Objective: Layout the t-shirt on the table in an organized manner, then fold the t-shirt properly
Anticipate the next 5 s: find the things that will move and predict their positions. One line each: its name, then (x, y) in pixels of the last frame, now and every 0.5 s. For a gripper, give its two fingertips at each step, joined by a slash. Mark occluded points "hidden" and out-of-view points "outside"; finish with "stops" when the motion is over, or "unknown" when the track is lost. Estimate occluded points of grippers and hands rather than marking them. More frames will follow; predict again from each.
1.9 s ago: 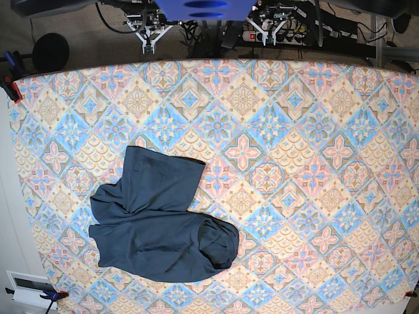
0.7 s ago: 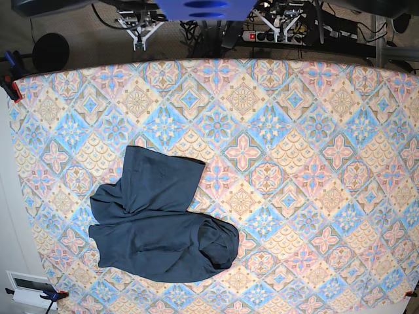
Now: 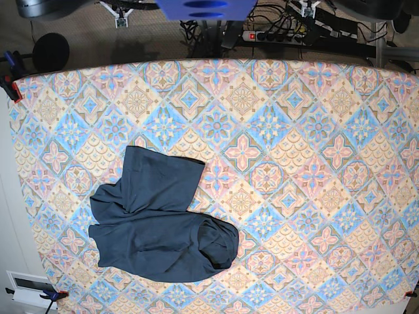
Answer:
dark blue t-shirt: (160, 221) (160, 221) (160, 221) (160, 221) (160, 221) (160, 221) (160, 221) (172, 204) (194, 170) (208, 150) (209, 150)
robot's left gripper: outside (303, 5)/(302, 5) (300, 50)/(299, 50) (297, 84)/(296, 84) (281, 104)/(271, 103) (281, 104)/(268, 102) (281, 104)/(268, 102) (282, 104)/(269, 102) (288, 108)/(275, 106) (298, 108)/(284, 105) (299, 97)/(276, 89)
robot's right gripper: (126, 2)/(126, 2) (101, 1)/(101, 1) (80, 55)/(79, 55) (90, 108)/(86, 108) (117, 172)/(100, 173) (131, 151)/(115, 153) (149, 160)/(132, 161) (182, 124)/(181, 125) (260, 98)/(259, 100) (234, 122)/(226, 133) (181, 150)/(172, 159)

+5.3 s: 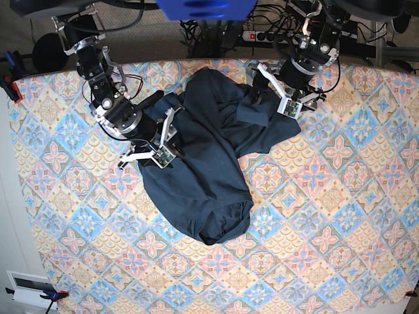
dark blue t-shirt: (209, 150) (228, 147) (240, 145) (240, 145) (237, 145) (216, 150) (190, 155) (183, 156) (181, 156) stops
robot's left gripper: (281, 110)/(255, 99) (282, 116)/(281, 116) (310, 123)/(309, 123) (309, 121)/(308, 121) (307, 119)/(306, 119) (307, 120)/(306, 119) (309, 119)/(308, 119) (274, 102)/(269, 99) (271, 108)/(259, 100) (267, 108)/(260, 103) (266, 105)/(266, 105)
robot's right gripper: (177, 150)/(168, 159) (171, 142)/(160, 151) (188, 132)/(171, 150) (208, 136)/(193, 155) (204, 132)/(198, 140) (176, 165)/(175, 166) (135, 169)/(134, 170) (136, 162)/(128, 166) (137, 165)/(123, 172) (134, 180)/(130, 182) (113, 200)/(112, 200)

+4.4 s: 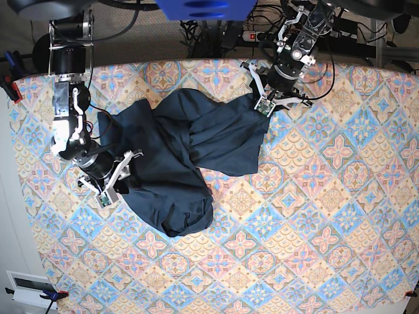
dark blue t-shirt: (179, 156) (179, 156) (179, 156) (179, 156) (181, 156) (171, 163) (156, 163) (136, 159) (124, 156) stops
robot's left gripper: (269, 110)/(258, 103) (266, 105)/(266, 105) (270, 106)/(270, 106) (270, 106)/(269, 105) (270, 106)/(270, 106) (294, 111)/(293, 111) (342, 135)/(342, 135) (300, 119)/(299, 119) (274, 122)/(256, 114) (247, 159)/(228, 155) (225, 184)/(224, 184)
robot's right gripper: (140, 179)/(128, 184) (121, 194)/(121, 194) (126, 179)/(113, 184) (140, 171)/(123, 177) (137, 176)/(135, 177) (88, 199)/(87, 199) (50, 193)/(49, 193) (18, 181)/(17, 180) (21, 176)/(20, 176) (24, 176)/(23, 176) (30, 178)/(29, 178)

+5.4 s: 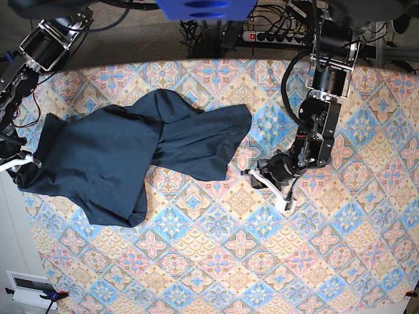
dark blue t-shirt: (125, 156) (125, 156) (133, 165) (175, 198) (162, 189) (155, 185) (153, 185) (155, 190) (158, 197) stops
robot's left gripper: (246, 186)/(246, 186) (229, 168)/(211, 164) (222, 192)/(221, 192) (317, 242)/(316, 242) (356, 236)/(349, 243) (320, 183)/(301, 189) (278, 173)/(258, 170) (279, 243)/(279, 243) (322, 258)/(313, 263) (304, 186)/(291, 185) (291, 183)/(278, 183)
robot's right gripper: (30, 179)/(29, 179) (30, 179)/(29, 179) (30, 178)/(29, 178) (30, 180)/(29, 180) (27, 190)/(26, 190) (28, 186)/(27, 186) (28, 186)/(27, 185) (29, 186)/(28, 186) (29, 186)/(28, 185) (28, 187)/(28, 186) (36, 181)/(35, 180)

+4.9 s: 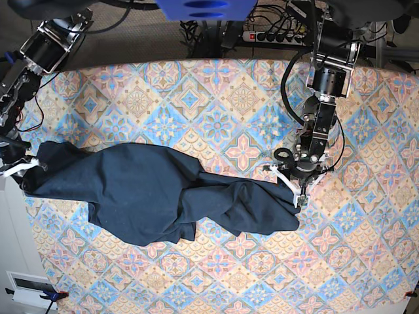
dark blue t-shirt: (158, 194) (158, 193) (156, 192) (192, 185) (191, 178) (190, 177) (189, 177) (189, 177) (190, 177) (190, 177) (185, 176)
robot's left gripper: (296, 180)/(283, 179) (276, 196)/(272, 196) (279, 209)/(279, 209) (350, 206)/(349, 206) (363, 206)/(358, 208) (325, 165)/(307, 162) (286, 137)/(269, 134) (247, 143)/(247, 143) (295, 149)/(293, 148) (288, 132)/(273, 129) (243, 127)/(242, 127)
robot's right gripper: (36, 185)/(35, 185) (36, 182)/(36, 181) (39, 186)/(38, 186) (40, 184)/(39, 184) (40, 180)/(39, 179) (45, 186)/(44, 185) (44, 189)/(43, 188) (43, 189)/(42, 188) (43, 199)/(42, 199) stops

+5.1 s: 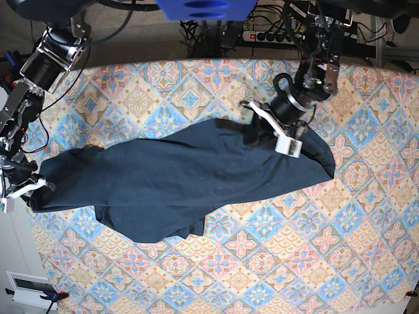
dark blue t-shirt: (183, 175) (185, 184) (187, 183) (183, 183) (182, 180) (181, 177) (180, 175) (183, 177) (194, 189) (201, 204) (195, 201)
robot's left gripper: (247, 140)/(246, 140) (343, 168)/(343, 169) (334, 151)/(333, 151) (322, 140)/(322, 140) (321, 127)/(315, 126) (346, 162)/(333, 163) (319, 159)/(305, 158) (317, 170)/(315, 170) (342, 226)/(342, 226) (374, 249)/(370, 249) (392, 218)/(378, 218)
robot's right gripper: (43, 200)/(42, 200) (42, 201)/(41, 201) (49, 193)/(49, 192) (36, 198)/(35, 198) (35, 200)/(34, 200) (33, 200)/(32, 199) (33, 200)/(32, 200) (33, 200)/(32, 199) (31, 201)/(30, 201) (37, 197)/(36, 197) (49, 196)/(48, 196)

